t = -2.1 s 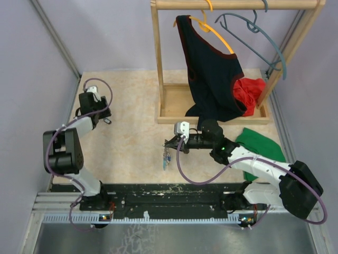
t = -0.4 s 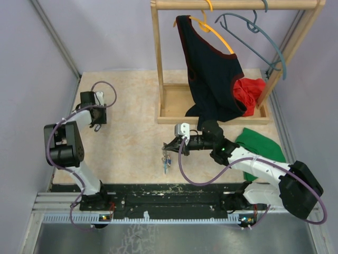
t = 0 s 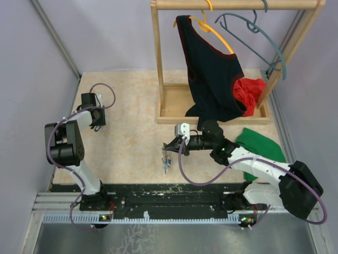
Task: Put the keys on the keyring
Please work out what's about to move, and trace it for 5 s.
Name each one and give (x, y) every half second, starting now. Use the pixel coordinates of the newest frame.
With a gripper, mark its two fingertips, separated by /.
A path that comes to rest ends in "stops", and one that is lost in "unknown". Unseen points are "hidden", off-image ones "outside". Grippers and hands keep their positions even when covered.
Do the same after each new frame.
keyring with keys and blue tags: (166, 159) (166, 159) (167, 158) (169, 156) (170, 154) (169, 154) (168, 154) (167, 154) (167, 154) (167, 154) (165, 151)
key with black tag: (98, 127) (102, 125) (140, 132) (166, 143) (166, 147) stops
robot's left gripper: (98, 124)/(103, 123) (105, 122)/(105, 122) (144, 129)/(144, 129) (164, 136)/(166, 137) (154, 133)/(158, 137) (160, 136)/(162, 143) (164, 140)/(164, 146) (164, 142)/(165, 146) (166, 144)/(166, 146) (165, 145)/(165, 145) (164, 143)/(164, 143)

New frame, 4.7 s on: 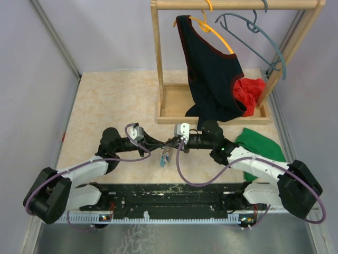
keyring with keys and blue tags: (166, 153) (164, 150) (162, 147) (155, 145) (152, 145) (152, 145) (153, 145) (155, 146) stops
key with black tag: (165, 147) (166, 147) (167, 147) (167, 147) (166, 147) (166, 146) hidden (190, 153) (184, 153) (183, 152) (181, 150)
robot's left gripper: (165, 145)/(165, 145) (163, 142)/(163, 142) (158, 138)/(158, 138) (149, 135)/(149, 135) (146, 134)/(146, 134) (147, 134)/(147, 134) (147, 134)/(147, 134) (151, 137)/(151, 137) stops
robot's right gripper: (165, 144)/(165, 143) (165, 142)/(165, 139) (171, 133)/(174, 128) (172, 141)/(175, 139) (168, 148)/(170, 147) (167, 147)/(169, 146) (172, 144)/(172, 144) (187, 147)/(188, 147) (182, 147)/(182, 146) (176, 146)/(177, 144) (175, 142)/(177, 140)

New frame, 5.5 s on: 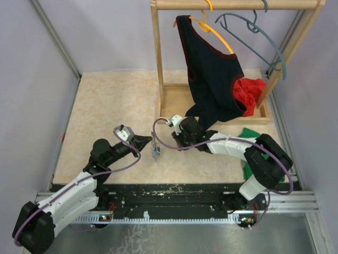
keyring with keys and blue tags: (155, 147) (155, 147) (156, 147) (156, 147) (156, 147) (156, 147) (156, 147) (156, 147) (158, 148) (160, 150) (161, 151)
key with black tag: (180, 148) (181, 148) (180, 148) (180, 148) (180, 148) (180, 148) (180, 148) (180, 146) (177, 147) (177, 143) (172, 144)
robot's left gripper: (152, 138)/(152, 138) (152, 138)/(152, 138) (152, 138)/(152, 138) (152, 138)/(152, 138) (153, 138)/(153, 138) (153, 138)/(153, 138) (153, 138)/(153, 138) (153, 138)/(153, 138) (155, 139)/(155, 139) (157, 141)/(157, 141) (159, 143)/(159, 143)
robot's right gripper: (178, 144)/(180, 142) (176, 145)/(178, 143) (178, 148)/(179, 147) (179, 149)/(180, 147) (177, 146)/(178, 145) (178, 147)/(178, 146) (178, 147)/(178, 146) (178, 144)/(179, 144) (177, 145)/(178, 144) (175, 141)/(175, 140) (171, 141)/(171, 141)

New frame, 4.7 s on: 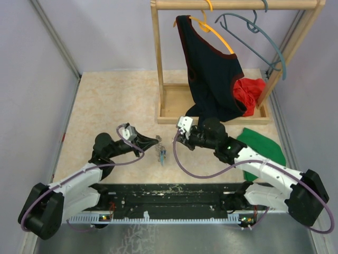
key with black tag: (177, 141) (169, 146) (166, 148) stops
robot's right gripper: (174, 138)/(175, 138) (168, 142)/(168, 141) (166, 143)/(166, 143) (166, 143)/(166, 143) (164, 143)/(164, 143) (165, 143)/(166, 143) (166, 144)/(166, 144) stops

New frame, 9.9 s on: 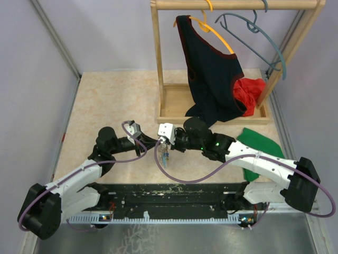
key with black tag: (167, 146) (167, 146) (167, 146) (167, 146) (168, 145) (172, 147) (185, 155) (193, 159) (185, 157) stops
robot's right gripper: (166, 142)/(166, 142) (166, 142)/(166, 142) (165, 143)/(165, 142) (165, 144)/(165, 143) (164, 144)/(164, 143) (168, 143)/(168, 143) (185, 154)/(185, 154) (188, 156)/(188, 155) (182, 152)/(184, 150) (180, 148)/(184, 146) (179, 152)/(181, 150)

